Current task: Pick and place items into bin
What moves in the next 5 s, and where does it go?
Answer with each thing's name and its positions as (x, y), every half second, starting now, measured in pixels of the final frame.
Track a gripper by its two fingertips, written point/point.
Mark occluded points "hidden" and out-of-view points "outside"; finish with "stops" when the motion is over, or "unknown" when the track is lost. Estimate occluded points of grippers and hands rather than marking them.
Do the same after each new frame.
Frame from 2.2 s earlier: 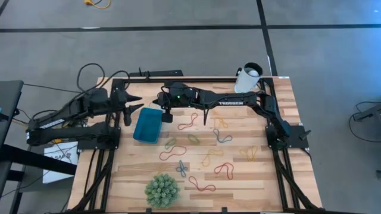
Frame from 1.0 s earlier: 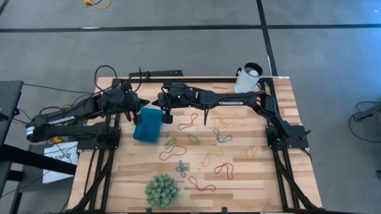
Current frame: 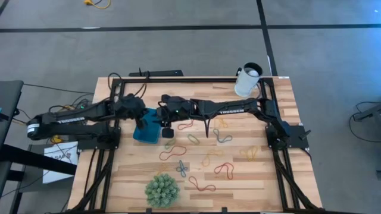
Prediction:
robot's left gripper: (150, 111)/(150, 111) (151, 116)/(151, 116) (151, 117)/(153, 119) (149, 114)/(151, 118) (149, 102)/(151, 106) (143, 105)/(144, 110) (149, 111)/(150, 114) (149, 112)/(150, 116) (148, 110)/(150, 114) stops
robot's right gripper: (152, 121)/(152, 116) (152, 118)/(153, 113) (154, 119)/(154, 114) (160, 118)/(159, 113) (201, 109)/(201, 105) (212, 129)/(212, 125) (217, 143)/(218, 139) (219, 148)/(220, 145) (221, 140)/(222, 136) (219, 142)/(220, 139) (218, 141)/(219, 138)

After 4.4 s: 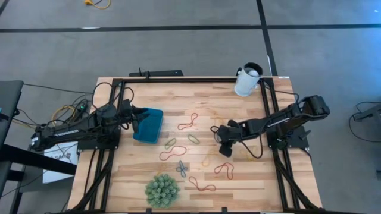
blue rubber band: (223, 137) (222, 137) (220, 137) (214, 136) (189, 128) (164, 120) (146, 118) (150, 118) (153, 119) stops
robot's left gripper: (148, 110)/(150, 113) (148, 110)/(150, 113) (148, 110)/(150, 113) (148, 109)/(150, 113) (148, 109)/(150, 112) (143, 101)/(145, 104) (137, 96)/(140, 98) (132, 94)/(136, 96) (132, 94)/(136, 96) (133, 95)/(137, 98) (151, 115)/(150, 119)
robot's right gripper: (219, 143)/(220, 139) (218, 142)/(219, 138) (217, 143)/(218, 139) (217, 141)/(218, 139) (202, 129)/(202, 129) (165, 116)/(165, 116) (146, 114)/(146, 114) (151, 111)/(151, 111) (154, 117)/(155, 113) (152, 111)/(153, 105) (185, 96)/(185, 90)

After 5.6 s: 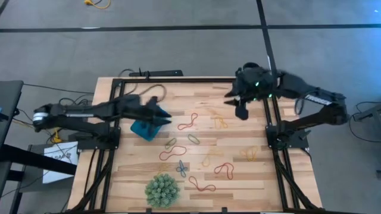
twisted blue rubber band: (182, 169) (182, 169) (182, 169) (182, 169) (182, 170) (182, 170) (184, 168) (186, 166) hidden hidden (154, 127)
robot's left gripper: (172, 117)/(172, 122) (182, 154)/(179, 159) (186, 162)/(184, 166) (186, 165)/(184, 170) (185, 170)/(184, 175) (183, 170)/(182, 175) (181, 169)/(181, 169) (189, 162)/(189, 162) (181, 143)/(181, 143) (165, 116)/(165, 116) (149, 110)/(149, 110)
robot's right gripper: (223, 103)/(224, 98) (216, 127)/(217, 122) (214, 129)/(214, 124) stops

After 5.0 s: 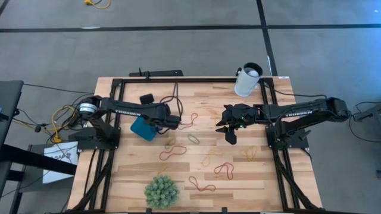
robot's left gripper: (149, 110)/(149, 110) (152, 113)/(152, 113) (155, 112)/(155, 114) (153, 102)/(154, 105) (149, 99)/(150, 103) (158, 112)/(159, 115) (161, 114)/(162, 117) stops
robot's right gripper: (215, 130)/(216, 126) (215, 130)/(216, 126) (216, 131)/(216, 126) (221, 129)/(221, 125) (232, 129)/(233, 125) (242, 147)/(244, 144) (252, 161)/(254, 157) (251, 161)/(252, 157) stops

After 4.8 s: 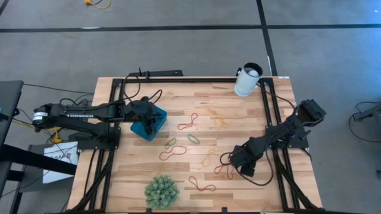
yellow rubber band: hidden hidden hidden hidden hidden (145, 120) (149, 123) (152, 122) stops
robot's left gripper: (162, 115)/(163, 118) (162, 115)/(163, 118) (162, 115)/(163, 118) (155, 97)/(157, 99) (132, 84)/(135, 85) (123, 93)/(126, 94) (124, 94)/(127, 95) (125, 96)/(128, 97) (130, 102)/(133, 103) (151, 105)/(153, 107) (151, 108)/(153, 110)
robot's right gripper: (250, 163)/(251, 159) (250, 162)/(251, 159) (243, 156)/(243, 156) (192, 129)/(192, 129) (154, 120)/(154, 120) (147, 118)/(147, 118) (150, 122)/(150, 119) (155, 119)/(156, 114) (196, 117)/(195, 113) (222, 99)/(223, 95) (222, 118)/(223, 115)

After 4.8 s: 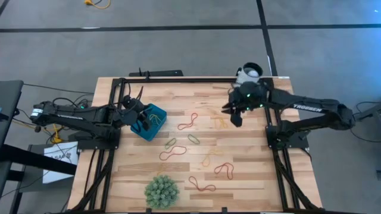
yellow rubber band: (221, 122) (220, 122) (218, 122) (217, 121) (195, 117) (157, 125) (149, 122) stops
robot's left gripper: (150, 106)/(152, 108) (151, 108)/(152, 110) (150, 107)/(152, 110) (149, 108)/(150, 110) (148, 106)/(150, 109) (133, 90)/(136, 91) (127, 87)/(130, 87) (127, 87)/(130, 88) (128, 88)/(131, 89) (136, 94)/(138, 95) (165, 115)/(166, 117)
robot's right gripper: (221, 111)/(222, 108) (223, 122)/(224, 119) (218, 121)/(219, 118) (218, 120)/(218, 120) (191, 112)/(191, 112) (153, 121)/(153, 121) (143, 115)/(143, 115) (147, 123)/(147, 123) (151, 127)/(151, 124) (152, 122)/(152, 116) (187, 99)/(186, 92)

